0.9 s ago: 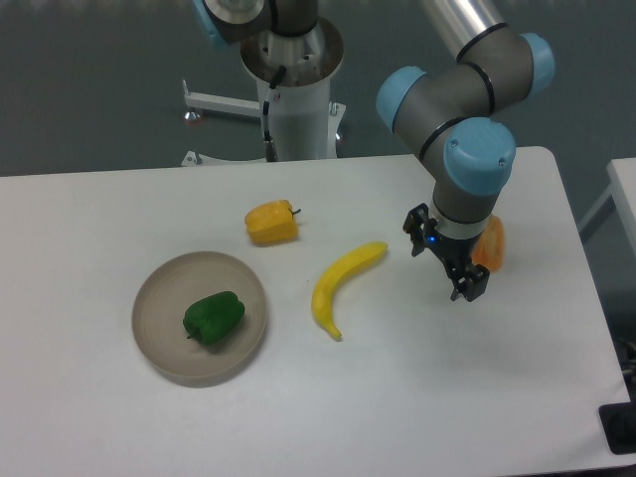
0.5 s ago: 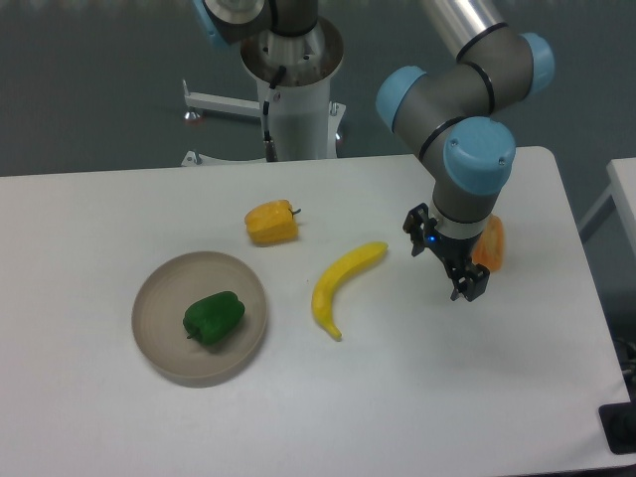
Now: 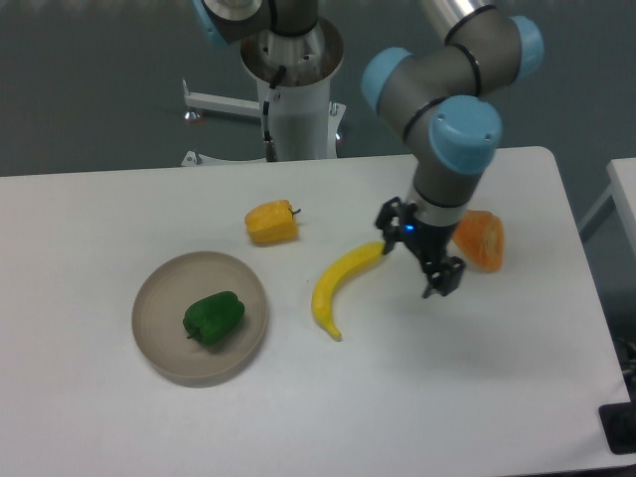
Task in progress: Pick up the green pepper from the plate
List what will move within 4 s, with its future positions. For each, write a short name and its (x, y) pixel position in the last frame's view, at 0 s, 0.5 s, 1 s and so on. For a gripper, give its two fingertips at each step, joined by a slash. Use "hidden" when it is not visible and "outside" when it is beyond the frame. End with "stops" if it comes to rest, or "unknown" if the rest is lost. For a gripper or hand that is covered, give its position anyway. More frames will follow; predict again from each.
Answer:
green pepper: (214, 317) (214, 317) (214, 317) (216, 317) (220, 316) (224, 316) (297, 307) (376, 289) (409, 287)
gripper: (435, 291)/(398, 251) (334, 309)/(296, 269) (271, 316)/(231, 279) (253, 326)/(212, 293) (231, 329)/(201, 304) (218, 316)/(215, 313) (310, 302)/(308, 301) (380, 292)/(379, 291) (415, 279)/(414, 278)

